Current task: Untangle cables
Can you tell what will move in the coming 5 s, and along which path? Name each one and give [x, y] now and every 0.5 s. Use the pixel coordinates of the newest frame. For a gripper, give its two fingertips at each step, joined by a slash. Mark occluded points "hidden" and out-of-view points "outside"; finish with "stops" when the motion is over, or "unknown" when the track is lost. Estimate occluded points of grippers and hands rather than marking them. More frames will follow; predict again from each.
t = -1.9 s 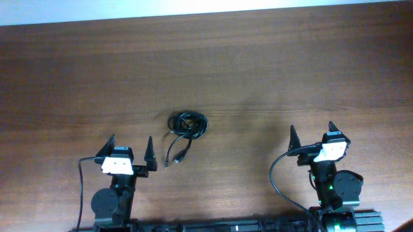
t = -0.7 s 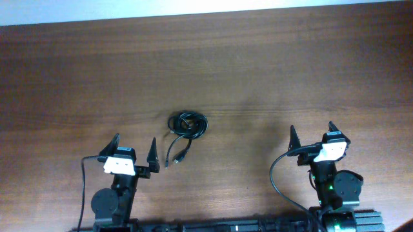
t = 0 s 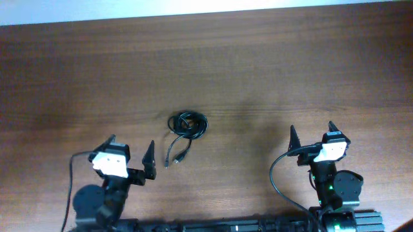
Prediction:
black coiled cable bundle: [187, 130] [187, 130] [183, 132] [178, 135] [172, 138] [170, 139] [170, 139] [171, 134] [171, 123] stops
robot's left gripper: [116, 136]/[152, 141] [150, 114]/[181, 122] [172, 120]/[188, 122] [157, 122]/[160, 120] [154, 122]/[182, 121] [180, 132]/[191, 127] [167, 88]/[197, 97] [167, 105]/[176, 125] [172, 127]/[172, 127] [149, 126]/[174, 121] [157, 125]/[164, 124]

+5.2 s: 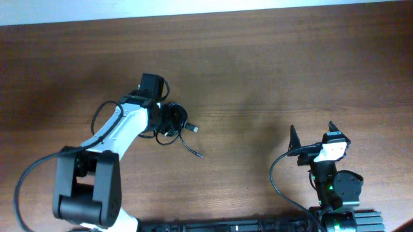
black coiled cable bundle: [171, 122] [165, 105] [165, 106] [166, 106] [170, 107] [170, 107] [170, 107] [173, 105] [184, 106] [173, 94] [173, 95]
robot's left gripper: [159, 122]/[160, 122] [149, 104]/[150, 104] [149, 104]/[150, 104] [152, 105]/[153, 105] [156, 105]/[156, 105] [156, 105]/[156, 105] [157, 105]/[157, 105] [159, 105]/[160, 105] [163, 104]/[163, 104] [155, 94]/[155, 94] [158, 100]/[158, 99]
robot's right gripper: [293, 126]/[327, 123] [279, 132]/[308, 122] [270, 135]/[290, 123] [254, 121]/[264, 122] [208, 139]/[223, 132] [206, 133]/[220, 127] [180, 122]/[195, 114] [181, 119]/[181, 119] [214, 96]/[214, 96] [200, 121]/[205, 118] [189, 112]/[199, 109]

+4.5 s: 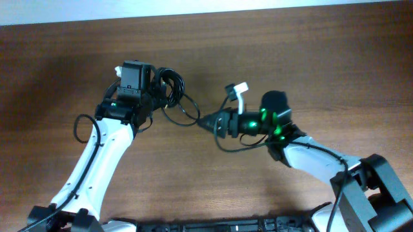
black coiled cable bundle: [173, 94] [173, 95] [173, 96] [177, 100] [186, 101] [199, 99] [207, 110] [210, 114] [204, 117] [194, 123] [197, 131]
robot's left gripper: [155, 94]/[155, 94] [158, 100]/[158, 99] [155, 92]/[155, 92] [159, 97]/[159, 97] [169, 102]/[169, 102] [185, 100]/[185, 100] [197, 103]/[201, 105] [181, 113]/[199, 106] [192, 110]/[192, 110] [175, 110]/[175, 110] [188, 114]/[192, 116]
robot's right gripper: [200, 121]/[205, 118] [189, 112]/[199, 109] [206, 122]/[206, 122] [213, 115]/[223, 107] [190, 132]/[190, 131] [192, 114]/[193, 114] [206, 114]/[216, 117] [255, 82]/[273, 92] [250, 101]/[270, 108] [209, 120]/[225, 114] [210, 123]/[210, 123]

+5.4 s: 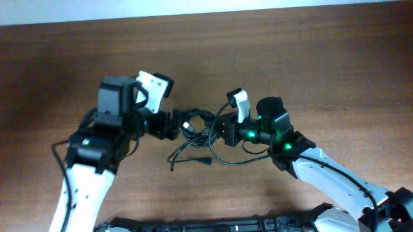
black coiled cable bundle: [197, 133] [193, 142] [192, 151] [192, 144] [189, 129] [181, 114] [183, 111] [188, 117] [181, 117] stops
robot's left gripper: [162, 102]/[188, 113] [156, 110]/[186, 126] [178, 122]/[191, 138] [177, 126]/[177, 127] [178, 114]/[179, 114] [172, 109]/[173, 109] [166, 99]/[167, 99] [177, 102]/[177, 102] [164, 99]/[164, 99] [168, 101]/[168, 102] [182, 107]/[182, 108]
robot's right gripper: [207, 122]/[208, 122] [202, 127]/[202, 126] [200, 139]/[200, 139] [210, 131]/[214, 120] [199, 131]/[204, 123] [193, 125]/[196, 118] [208, 110]/[212, 104] [199, 117]/[202, 111] [206, 116]/[210, 107] [193, 113]/[200, 104] [202, 100]/[212, 96]

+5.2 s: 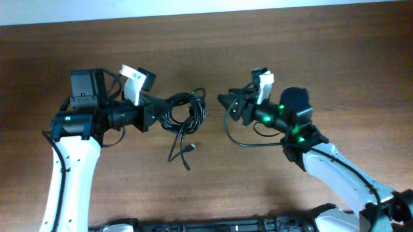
black coiled cable bundle: [184, 118] [184, 120] [193, 121] [198, 119] [202, 116] [195, 105] [187, 92] [185, 93] [185, 109] [185, 128] [189, 131]
robot's left gripper: [170, 104]/[170, 105] [170, 107]/[171, 107] [180, 110]/[181, 110] [188, 110]/[188, 111] [190, 111]/[190, 111] [181, 90]/[182, 90] [168, 90]/[169, 89] [169, 90]/[169, 89] [153, 88]/[153, 87] [167, 107]/[168, 107] [187, 135]/[187, 136]
robot's right gripper: [219, 98]/[228, 92] [204, 110]/[212, 102] [205, 103]/[214, 96] [213, 94]/[223, 90] [245, 92]/[259, 94] [219, 120]/[234, 115] [193, 125]/[210, 108] [197, 120]/[198, 120] [208, 141]/[216, 135] [204, 130]/[223, 111] [198, 146]/[205, 120]

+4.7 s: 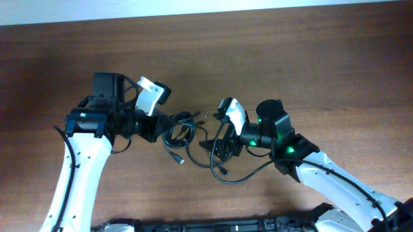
black coiled cable bundle: [185, 135] [192, 128] [199, 121] [203, 116] [205, 113] [207, 110] [208, 108] [199, 103] [177, 96] [156, 91] [169, 100]
robot's left gripper: [173, 121]/[174, 122] [194, 139]/[195, 140] [173, 106]/[201, 111] [182, 127]/[204, 110] [193, 125]/[204, 112] [193, 120]/[202, 108] [199, 116]/[208, 106] [189, 111]/[204, 99] [192, 91]/[194, 91] [139, 78]/[141, 78] [154, 88]/[156, 87]
robot's right gripper: [200, 143]/[213, 117] [200, 142]/[202, 136] [206, 112]/[206, 111] [213, 101]/[213, 101] [215, 100]/[215, 100] [219, 96]/[219, 96] [219, 94]/[220, 94] [213, 97]/[213, 97] [208, 99]/[210, 100] [193, 120]/[207, 107] [172, 126]/[193, 101]

